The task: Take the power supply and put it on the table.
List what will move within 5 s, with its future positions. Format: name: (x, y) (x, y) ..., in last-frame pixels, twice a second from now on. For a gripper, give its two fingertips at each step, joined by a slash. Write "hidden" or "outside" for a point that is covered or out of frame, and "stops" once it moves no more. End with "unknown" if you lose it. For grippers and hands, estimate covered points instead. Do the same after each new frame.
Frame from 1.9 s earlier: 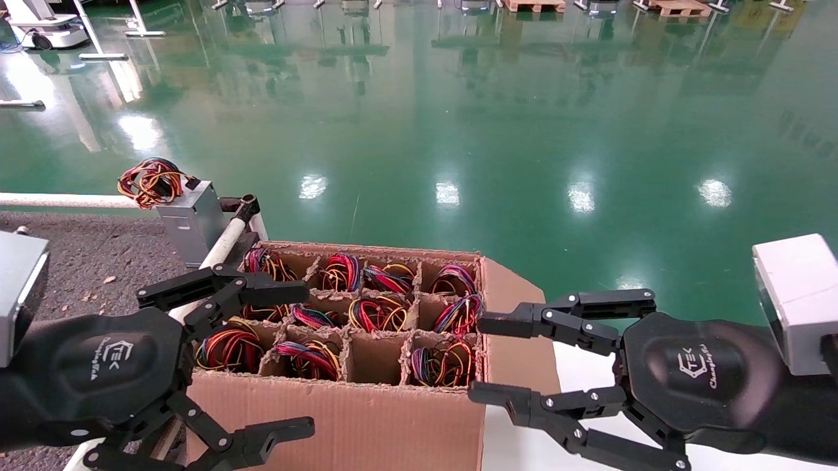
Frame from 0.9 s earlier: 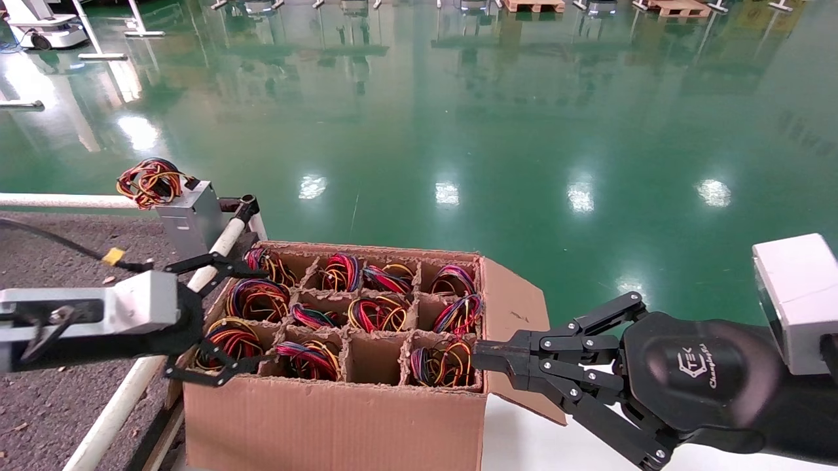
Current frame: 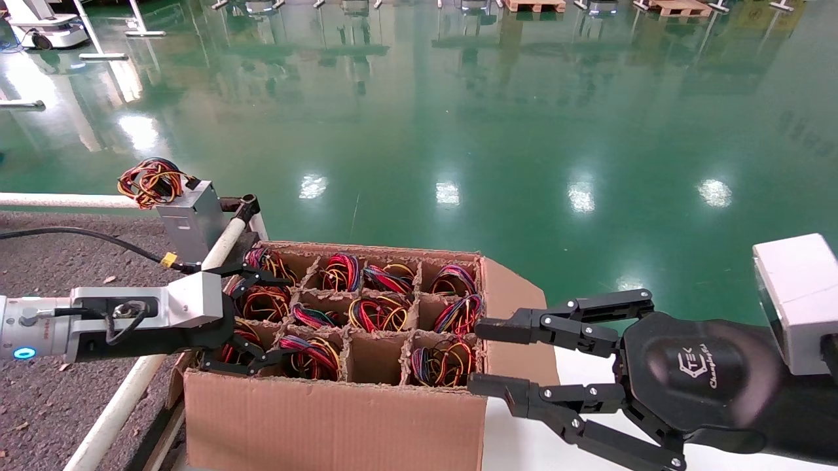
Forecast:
grey power supply with coloured cables: (316, 390) (316, 390) (316, 390) (316, 388) (306, 341) (281, 222) (184, 90) (43, 76) (47, 89) (39, 89) (53, 99)
robot's left gripper: (308, 297)/(302, 243) (314, 296)/(310, 256) (317, 299)/(316, 282) (316, 289)/(316, 285) (298, 213)/(297, 209) (241, 50)/(239, 47) outside outside outside stops
robot's right gripper: (499, 311)/(502, 289) (504, 334)/(510, 271) (513, 353)/(521, 258) (516, 359)/(525, 255) stops

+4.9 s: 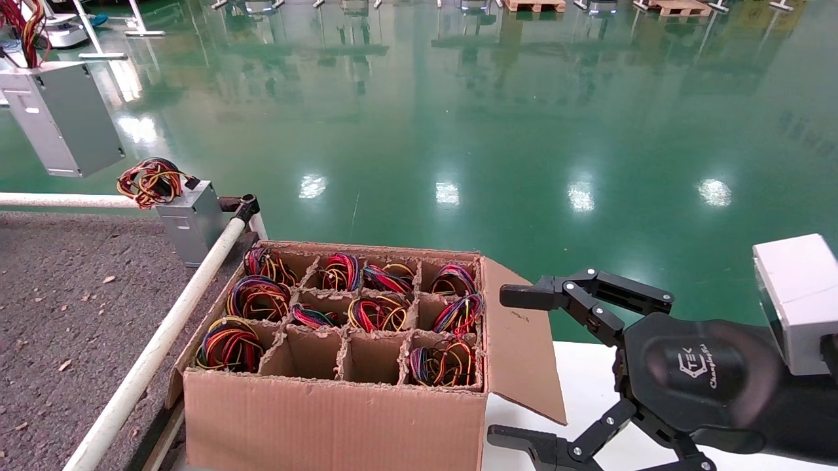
grey power supply with coloured cables: (58, 101) (35, 90) (42, 136) (62, 155) (88, 188) (108, 201) (114, 200) (115, 200) (113, 200) (113, 201) (116, 207)
robot's left gripper: outside outside outside outside (22, 40)/(19, 38) (47, 62)/(44, 61) (59, 59)/(56, 58) (61, 62)/(57, 61) (61, 63)/(57, 62) (64, 64)/(60, 63) (68, 83)/(65, 82)

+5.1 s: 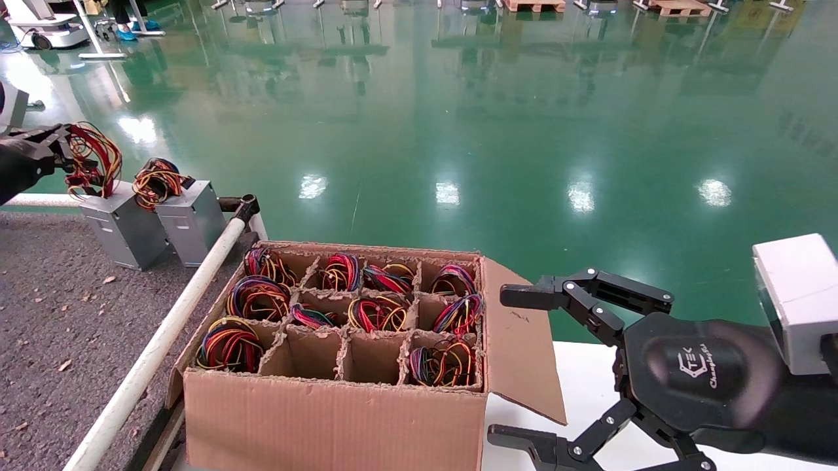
robot's left gripper: (70, 86)/(67, 85) (73, 92)/(70, 91) (78, 93)/(63, 88) (92, 86)/(50, 73) (96, 40)/(33, 27) outside outside outside outside (301, 214)/(277, 134) (321, 409)/(321, 292)

